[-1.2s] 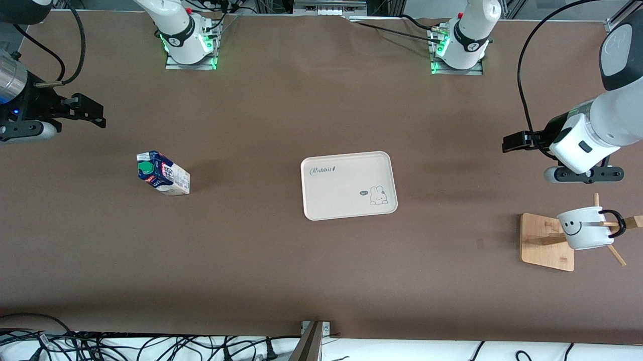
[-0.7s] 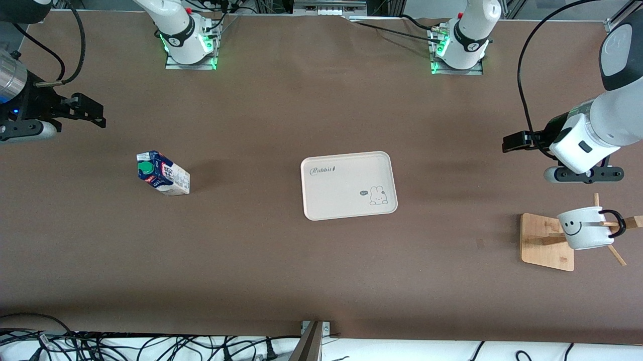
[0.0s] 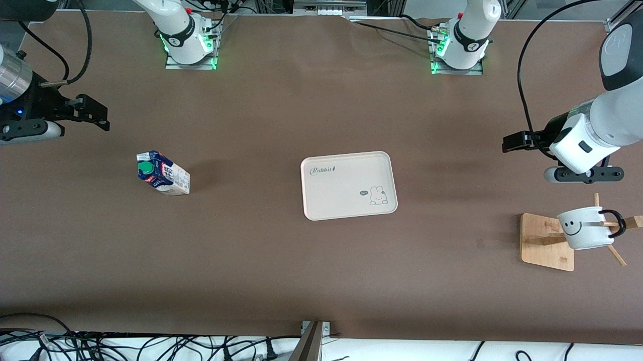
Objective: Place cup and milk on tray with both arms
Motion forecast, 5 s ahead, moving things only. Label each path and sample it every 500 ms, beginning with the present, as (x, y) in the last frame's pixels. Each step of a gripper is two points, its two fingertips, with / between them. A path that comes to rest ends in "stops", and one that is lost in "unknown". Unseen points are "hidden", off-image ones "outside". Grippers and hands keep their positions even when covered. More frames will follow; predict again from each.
blue and white milk carton: (165, 173) (165, 173) (165, 173) (165, 173) (165, 173) (172, 173) (192, 170) (213, 168) (244, 167) (289, 170) (316, 171)
robot's left gripper: (504, 149)/(541, 148) (504, 149)/(541, 148) (505, 149)/(541, 148) (505, 148)/(541, 148) (505, 148)/(541, 148) (503, 152)/(539, 152) (506, 189)/(541, 188) (538, 197)/(576, 193) (568, 210)/(597, 197) (568, 213)/(584, 196) (574, 229)/(584, 217)
robot's right gripper: (66, 132)/(106, 127) (71, 137)/(111, 132) (108, 164)/(142, 159) (132, 173)/(163, 169) (135, 171)/(164, 168) (142, 168)/(163, 166) (146, 168)/(160, 166) (159, 163)/(174, 160) (245, 153)/(260, 151) (302, 157)/(316, 155) (305, 162)/(319, 160)

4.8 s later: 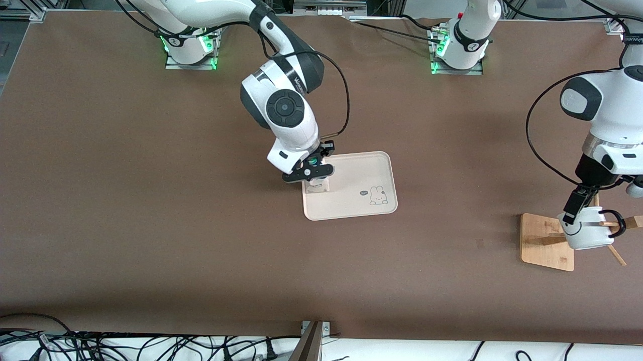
white smiley mug: (589, 228) (584, 226) (580, 224) (552, 215) (513, 203) hidden hidden hidden hidden (377, 178) (377, 178)
robot's left gripper: (568, 223)/(582, 207) (578, 231)/(582, 226) (569, 230)/(571, 228) (552, 213)/(554, 211) (506, 200)/(509, 199) (435, 186)/(438, 185) (395, 193)/(398, 193) (358, 176)/(361, 175) (353, 175)/(363, 172) (366, 190)/(393, 182) (465, 193)/(497, 187)
robot's right gripper: (305, 160)/(319, 158) (305, 165)/(320, 162) (295, 168)/(325, 163) (219, 174)/(254, 172) (129, 158)/(165, 155) (87, 114)/(125, 111) (86, 120)/(124, 117) (76, 127)/(116, 124) (73, 129)/(113, 127) stops

